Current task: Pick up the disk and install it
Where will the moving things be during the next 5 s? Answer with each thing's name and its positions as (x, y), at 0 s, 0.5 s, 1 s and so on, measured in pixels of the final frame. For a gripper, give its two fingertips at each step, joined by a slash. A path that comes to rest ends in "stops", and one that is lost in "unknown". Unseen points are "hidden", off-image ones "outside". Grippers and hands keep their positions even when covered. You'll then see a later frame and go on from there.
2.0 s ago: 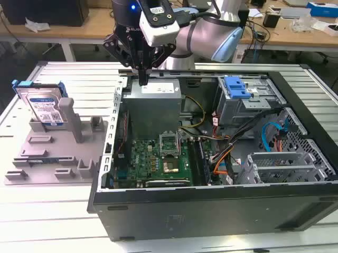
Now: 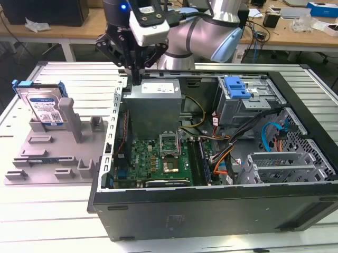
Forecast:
gripper: (142, 84)/(141, 84) (131, 83)/(130, 83) (120, 83)/(120, 83) (108, 82)/(108, 82) (96, 82)/(95, 82) (85, 82)/(85, 82) (80, 82)/(79, 82) (72, 80)/(72, 80) (67, 75)/(67, 75) (60, 72)/(60, 72) (52, 71)/(51, 71)

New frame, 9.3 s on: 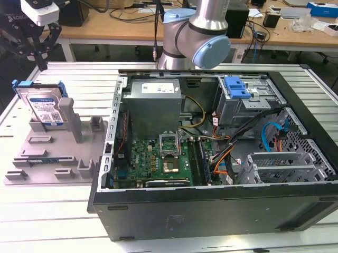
gripper: (47, 71)/(47, 71) (47, 71)/(46, 71) (49, 71)/(43, 73) (53, 68)/(38, 75) (52, 68)/(38, 76) (51, 68)/(38, 76) (50, 68)/(39, 77) (49, 68)/(40, 77) stops

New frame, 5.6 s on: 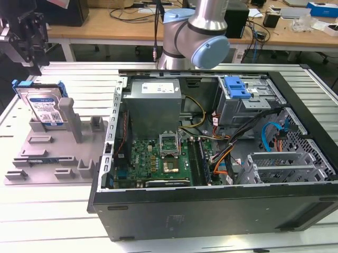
gripper: (48, 68)/(41, 77) (46, 69)/(39, 78) (43, 69)/(36, 78) (39, 68)/(32, 77) (35, 68)/(28, 77) (33, 69)/(26, 78) (33, 69)/(26, 79) (33, 70)/(27, 80) (33, 72)/(26, 81) stops

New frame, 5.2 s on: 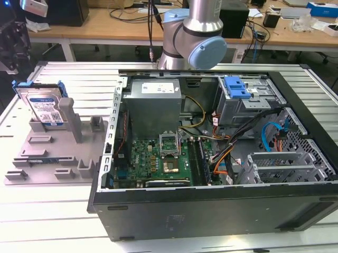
gripper: (33, 75)/(26, 84) (33, 77)/(27, 86) (34, 78)/(27, 88) (34, 79)/(28, 89) (35, 81)/(28, 91) (35, 82)/(29, 92) (35, 84)/(29, 93) (36, 85)/(30, 94) (36, 87)/(30, 97) (37, 89)/(31, 98) (37, 90)/(31, 99)

